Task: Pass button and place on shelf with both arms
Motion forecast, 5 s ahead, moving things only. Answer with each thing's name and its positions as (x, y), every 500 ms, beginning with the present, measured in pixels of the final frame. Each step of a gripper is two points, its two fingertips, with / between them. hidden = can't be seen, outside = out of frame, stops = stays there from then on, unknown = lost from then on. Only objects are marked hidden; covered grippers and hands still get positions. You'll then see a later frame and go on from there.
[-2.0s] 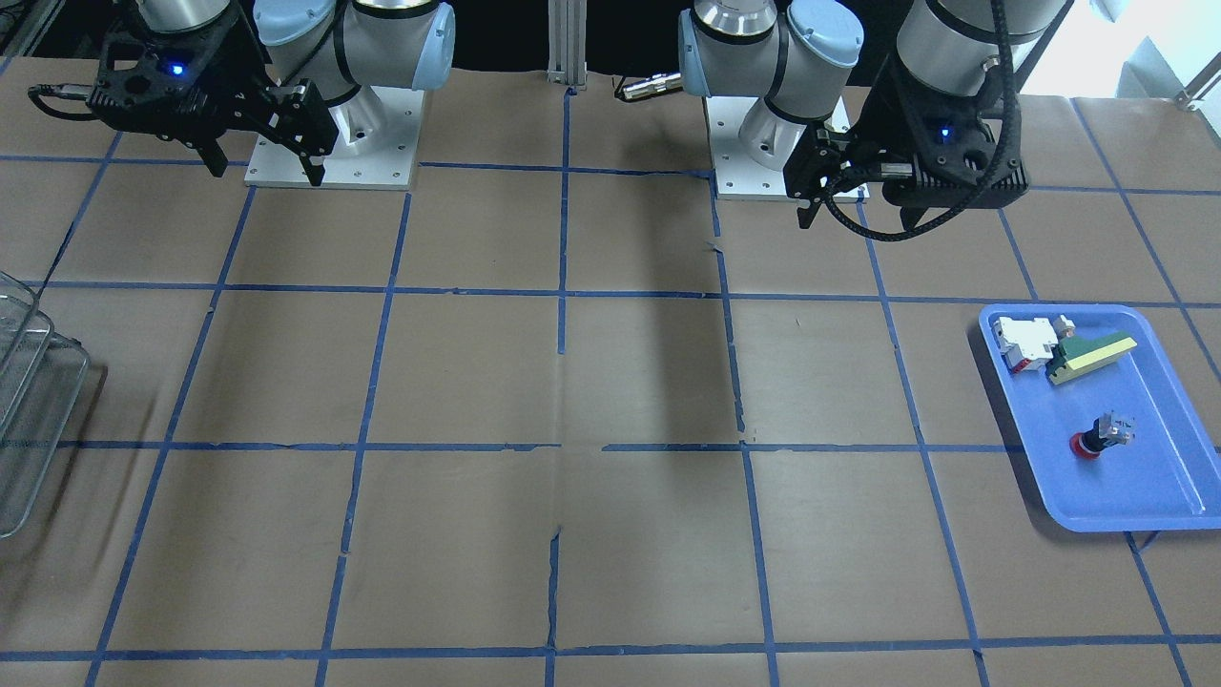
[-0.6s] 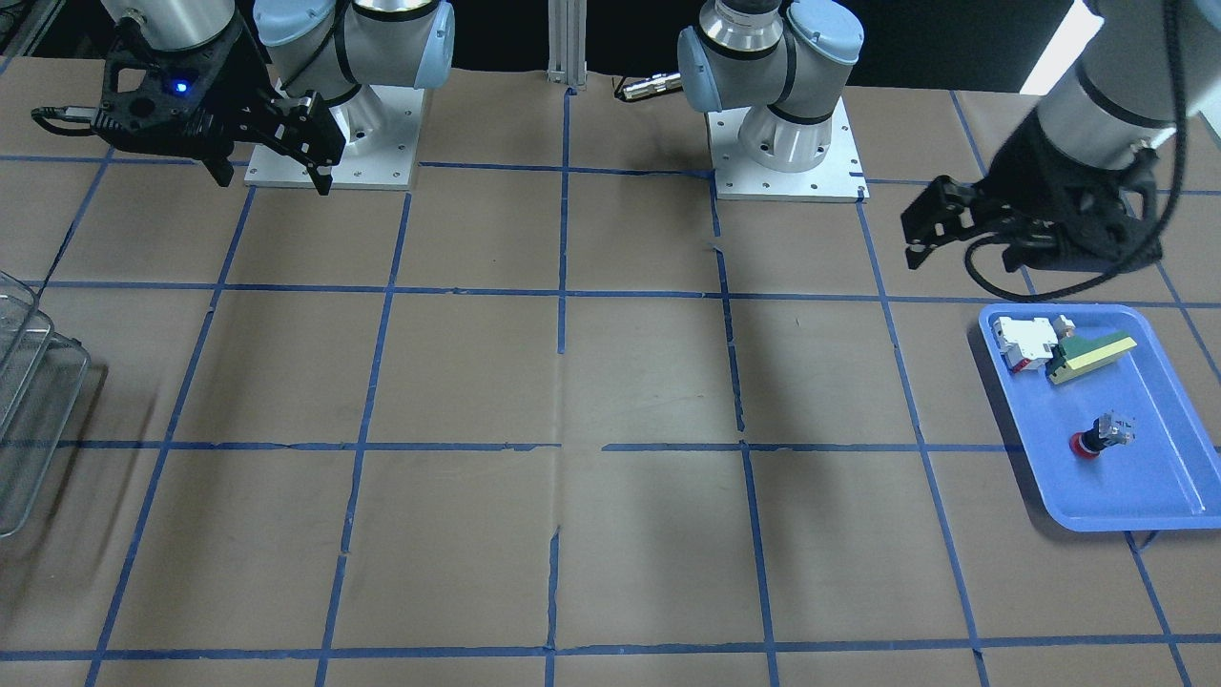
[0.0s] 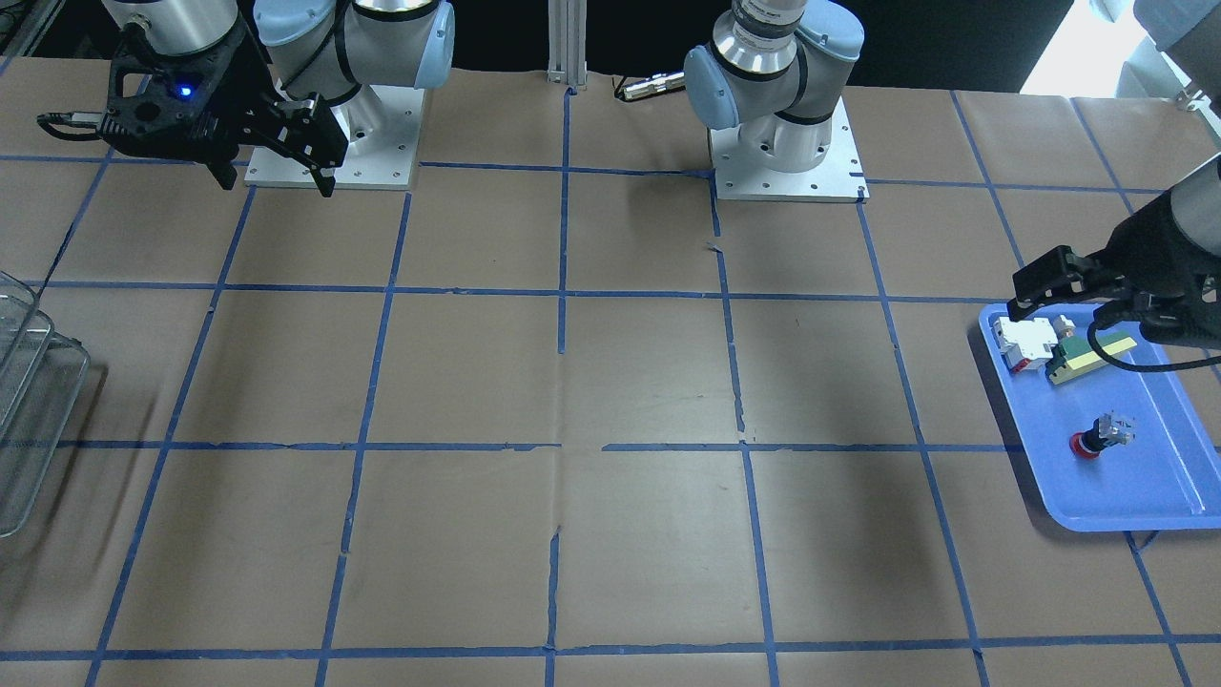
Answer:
red-capped push button: (1103, 435) (1103, 435) (1103, 435) (1103, 435) (1103, 435) (1097, 430) (1071, 409) (1044, 387) (1002, 362) (843, 307) (683, 252)
robot's left gripper: (1092, 321)/(1012, 314) (1148, 381)/(1067, 367) (1212, 436)/(1134, 415) (1181, 443)/(1110, 421) (1153, 437)/(1085, 413) (1142, 438)/(1078, 412) (1123, 430)/(1088, 416) (1131, 415)/(1107, 406) (1019, 353)/(998, 340) (856, 291)/(841, 275) (709, 253)/(701, 232)
robot's right gripper: (324, 193)/(233, 185) (326, 194)/(236, 187) (326, 195)/(235, 188) (325, 195)/(234, 187) (319, 197)/(228, 188) (320, 198)/(229, 189) (320, 198)/(229, 189) (324, 205)/(238, 190) (319, 213)/(244, 186) (340, 229)/(298, 201) (360, 236)/(352, 199)

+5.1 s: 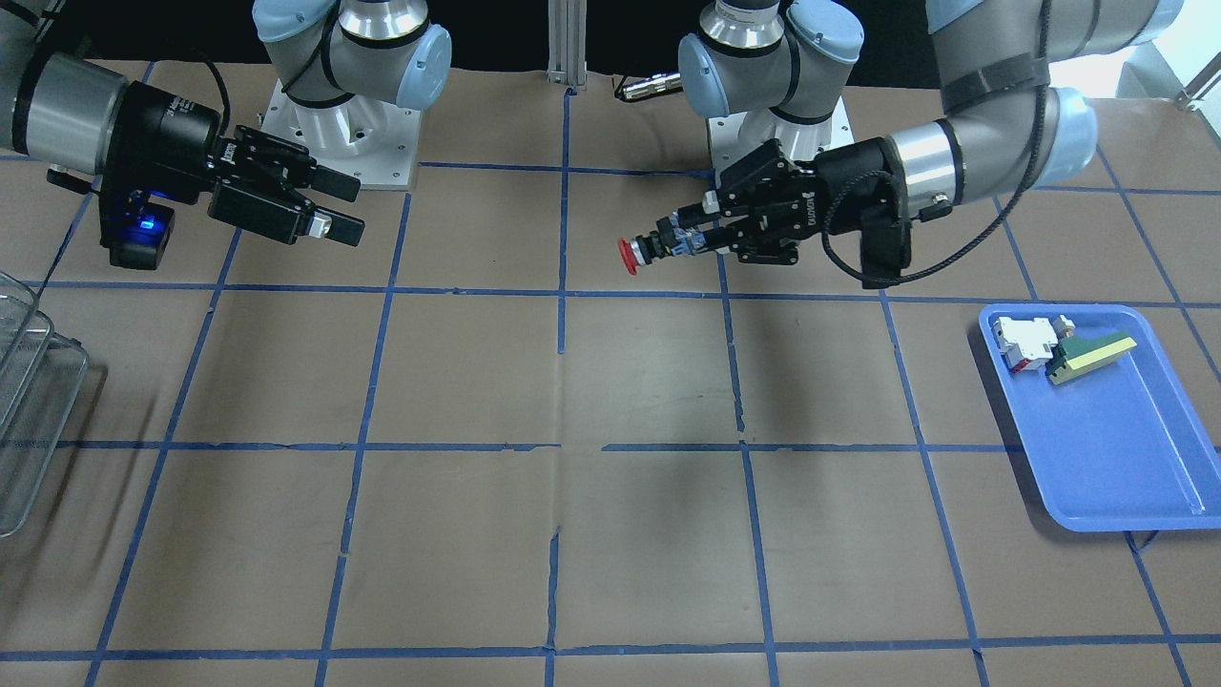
red-capped push button: (662, 244) (595, 201) (546, 170) (536, 164) (525, 158) stops
robot's left gripper: (689, 246)/(682, 224) (601, 197)/(598, 171) (566, 176)/(562, 147) (560, 178)/(556, 150) (545, 166)/(543, 137) stops
robot's right gripper: (362, 236)/(357, 195) (380, 243)/(390, 185) (405, 241)/(423, 174) (449, 225)/(456, 156) (479, 214)/(480, 145) (485, 207)/(484, 137) (488, 185)/(484, 115) (489, 187)/(487, 117) (491, 189)/(492, 118) (501, 183)/(499, 115) (509, 167)/(508, 133)

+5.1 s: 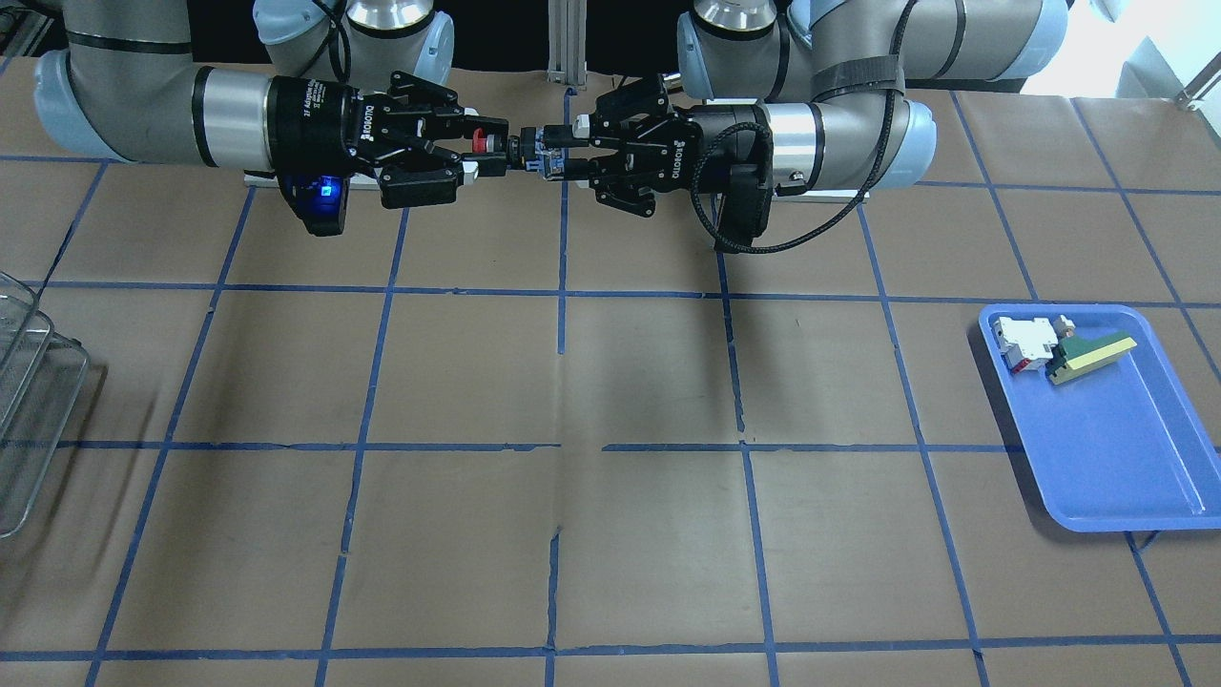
red-capped push button: (519, 153) (514, 153) (509, 153) (368, 175) (182, 204) (88, 219) hidden hidden hidden hidden hidden
robot's left gripper: (542, 167)/(540, 138) (542, 170)/(540, 142) (552, 190)/(549, 122) (599, 221)/(576, 158) (718, 328)/(667, 297) (867, 313)/(786, 307) (942, 239)/(849, 245) (944, 240)/(850, 247) stops
robot's right gripper: (510, 166)/(509, 135) (508, 167)/(507, 136) (503, 168)/(503, 137) (393, 175)/(394, 145) (195, 195)/(183, 179) outside outside outside outside outside outside

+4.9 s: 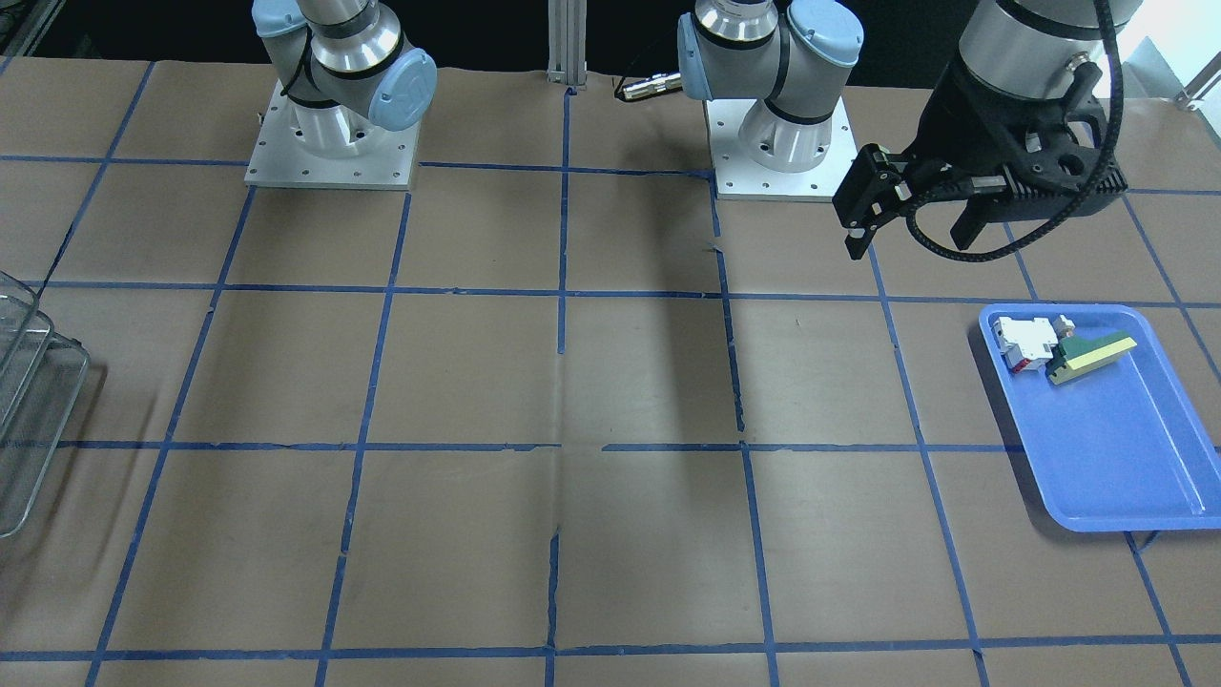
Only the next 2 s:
robot's right gripper: outside outside (160, 179)/(58, 168) (318, 183)/(223, 171) (340, 166)/(246, 157)

